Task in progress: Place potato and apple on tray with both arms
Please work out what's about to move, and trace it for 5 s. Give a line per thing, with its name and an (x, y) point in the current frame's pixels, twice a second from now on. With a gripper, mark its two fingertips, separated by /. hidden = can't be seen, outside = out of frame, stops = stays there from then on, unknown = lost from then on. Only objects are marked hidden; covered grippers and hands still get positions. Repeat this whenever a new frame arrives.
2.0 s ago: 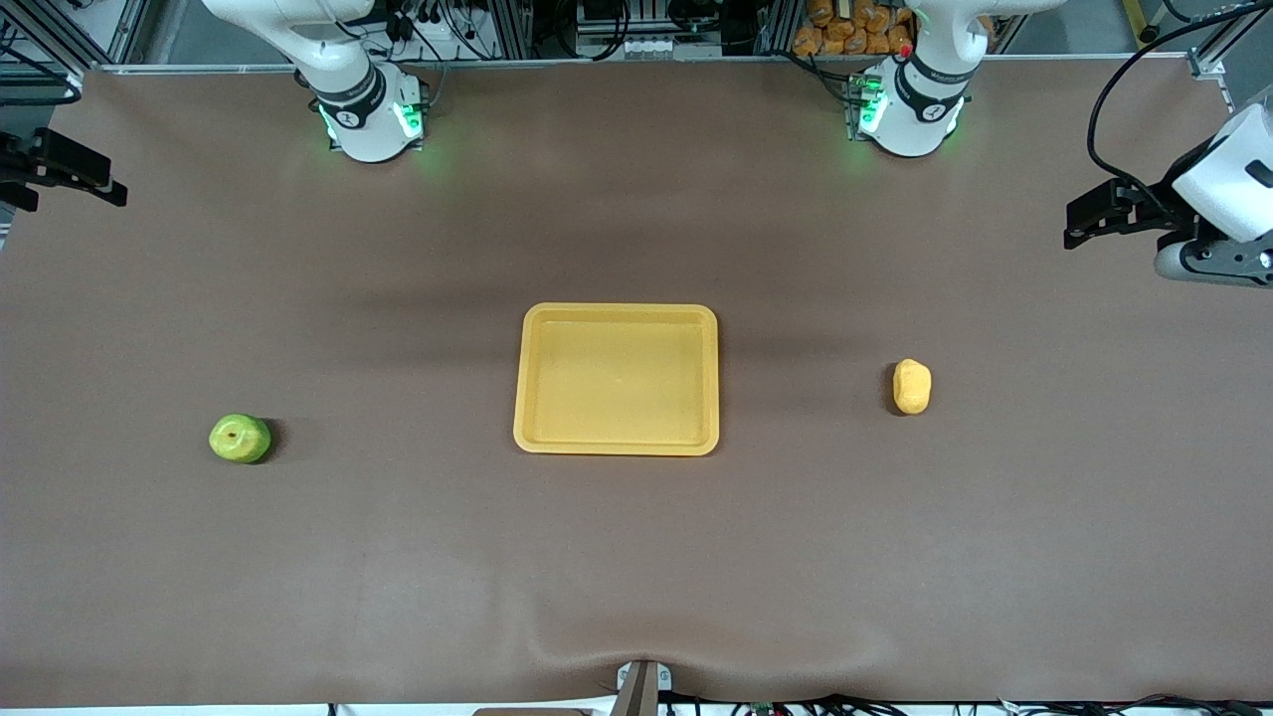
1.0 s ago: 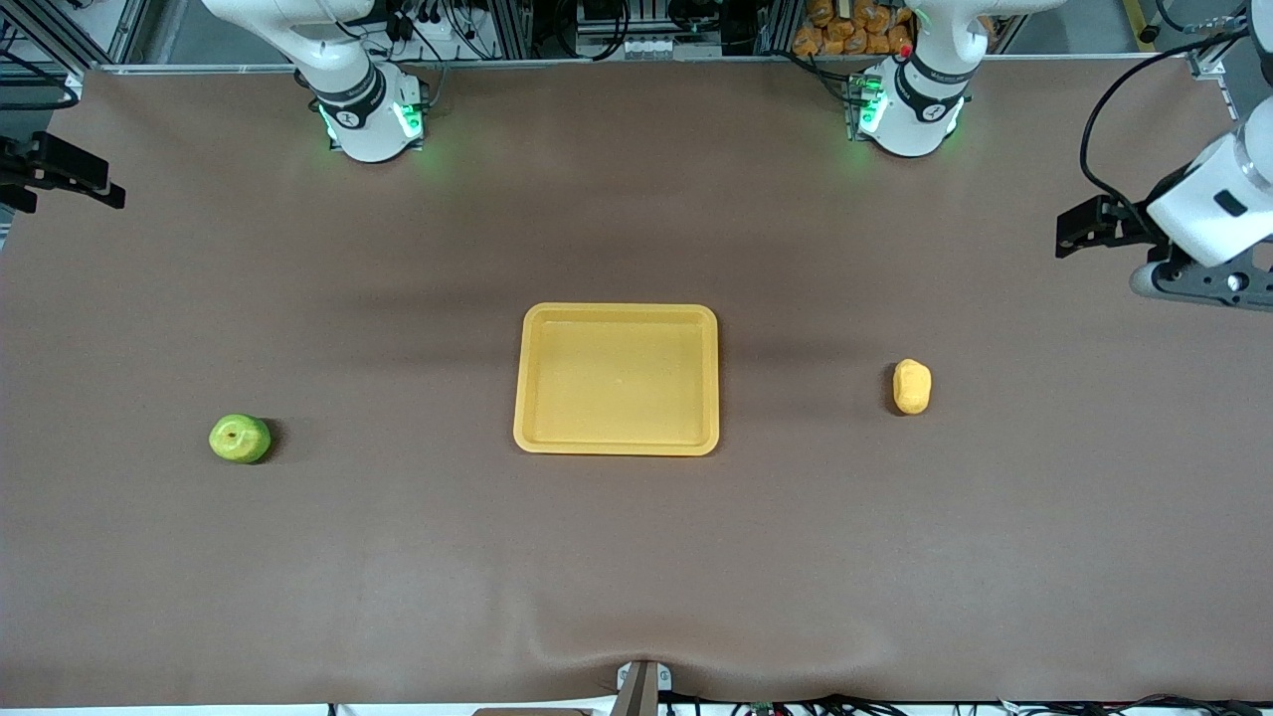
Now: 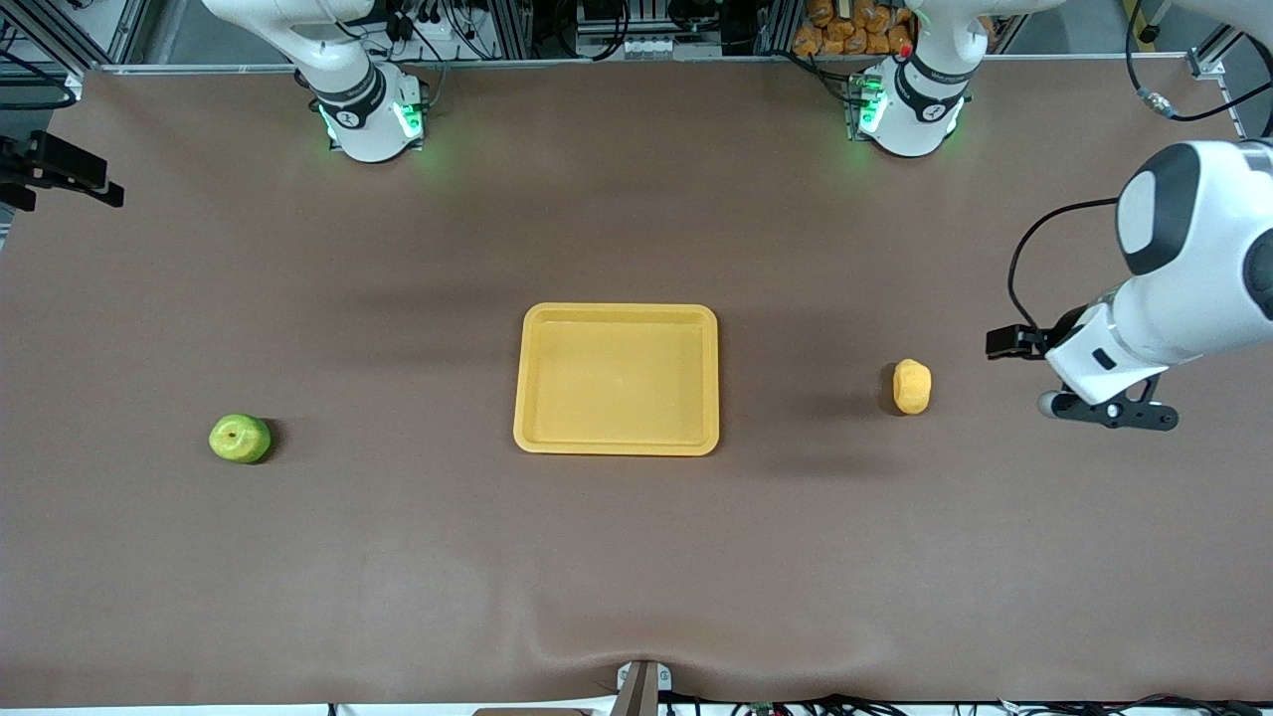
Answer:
robot's left gripper: (996, 360)/(1066, 368) (969, 384)/(1033, 389) (957, 392)/(1018, 392) (924, 389)/(982, 388) (910, 392)/(965, 392) (892, 392)/(946, 395) (887, 393)/(940, 396) (886, 391)/(937, 393) (894, 393)/(924, 395) (890, 397)/(920, 399) (879, 403)/(911, 405)
robot's right gripper: (39, 203)/(119, 199) (46, 218)/(126, 215) (81, 259)/(156, 255) (90, 269)/(162, 267) (104, 308)/(173, 309) (117, 340)/(183, 342) (122, 364)/(186, 368) (137, 387)/(198, 392) (162, 405)/(219, 410) (183, 420)/(238, 425) (189, 427)/(243, 432)

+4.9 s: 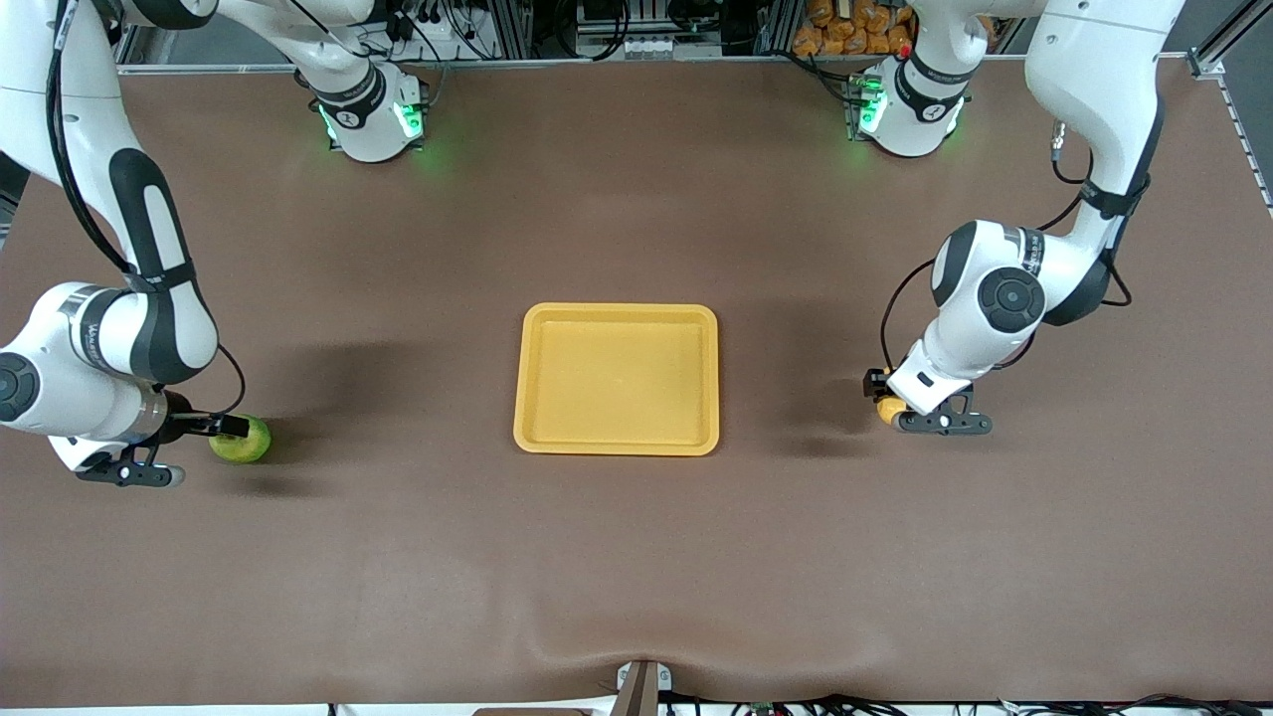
green apple: (241, 438) (241, 438) (241, 437) (238, 433) (236, 429) (233, 416) (262, 402) (306, 398) (368, 388) (419, 380) (496, 376)
yellow potato: (893, 398) (879, 402) (811, 395) (754, 375) (698, 354) (675, 358) (673, 372) stops
robot's left gripper: (879, 402)/(911, 404) (865, 406)/(900, 405) (793, 398)/(829, 394) (722, 367)/(757, 367) (683, 358)/(713, 354) (672, 366)/(701, 361) (664, 376)/(695, 370) (654, 383)/(704, 373) (650, 387)/(705, 375) (742, 418)/(808, 406) (839, 414)/(911, 407)
robot's right gripper: (188, 426)/(242, 431) (197, 432)/(251, 437) (211, 435)/(263, 440) (216, 437)/(263, 441) (217, 434)/(265, 437) (210, 413)/(260, 418) (245, 396)/(294, 405) (289, 390)/(335, 405) (349, 378)/(394, 398) (400, 367)/(443, 393) (479, 363)/(519, 392)

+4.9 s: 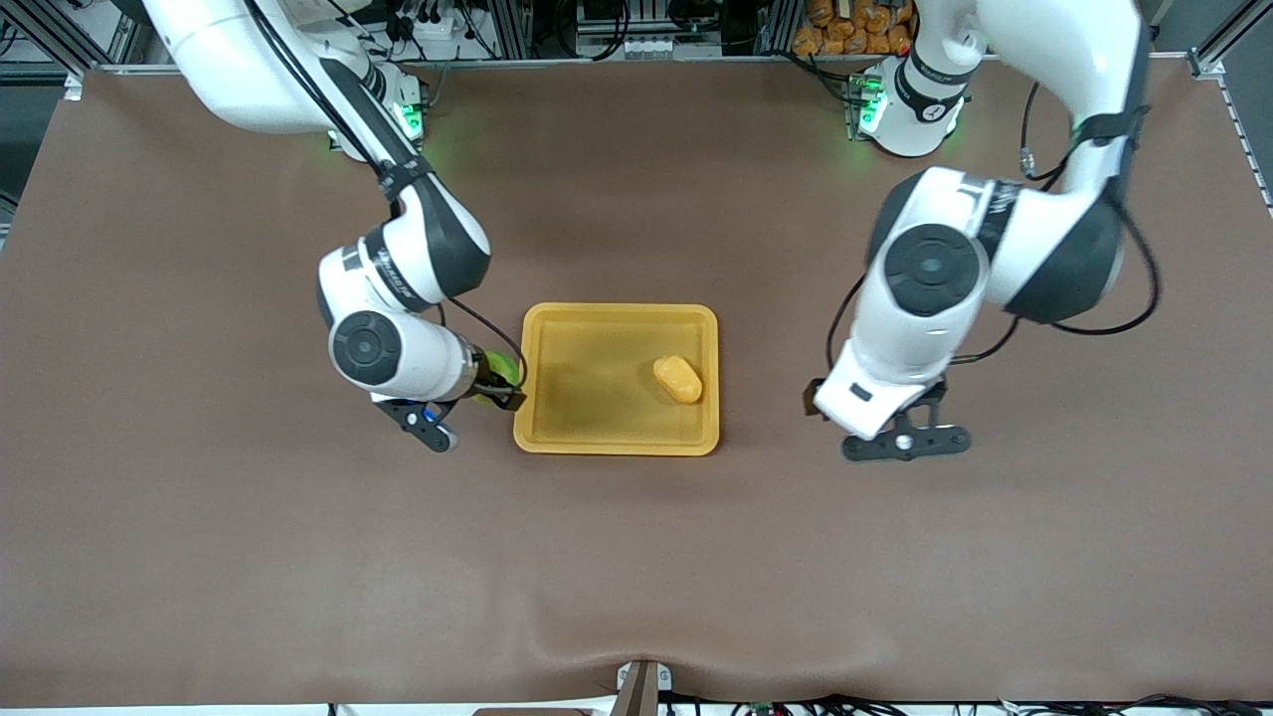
green apple: (491, 376) (533, 380) (545, 378) (557, 376) stops
robot's left gripper: (829, 420)/(900, 412) (927, 327)/(1003, 323) (968, 277)/(1044, 275) (1026, 272)/(1105, 275) (1032, 253)/(1116, 261) (1025, 245)/(1108, 253) (1038, 242)/(1123, 252) (1077, 240)/(1165, 251) (1083, 259)/(1173, 271) stops
robot's right gripper: (473, 362)/(513, 392) (516, 365)/(553, 396) (535, 358)/(569, 390) (551, 355)/(583, 388) (544, 363)/(580, 399) (530, 367)/(566, 406) (491, 390)/(526, 434) (445, 412)/(480, 460) (382, 391)/(417, 444) (319, 375)/(365, 425) (172, 334)/(243, 366)

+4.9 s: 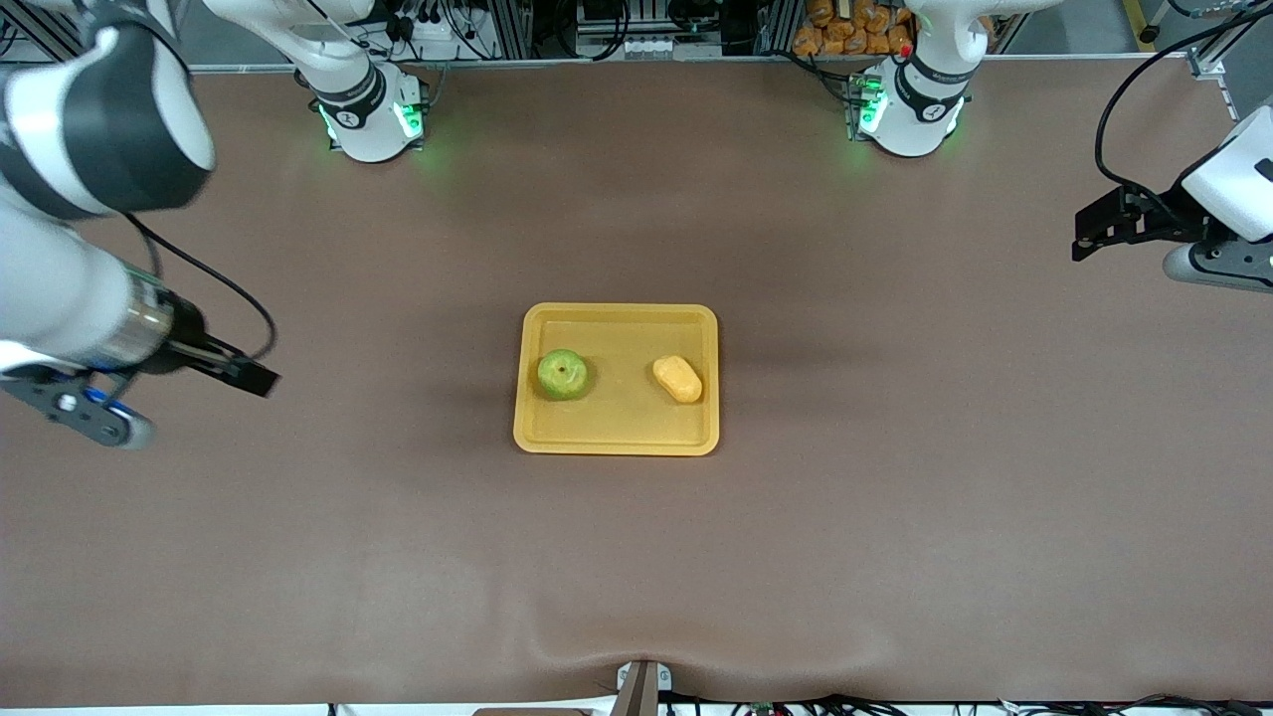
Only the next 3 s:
robot's right gripper: (210, 347)/(275, 383) (100, 304)/(183, 326) (35, 249)/(129, 265) outside/(77, 205) outside/(81, 190) stops

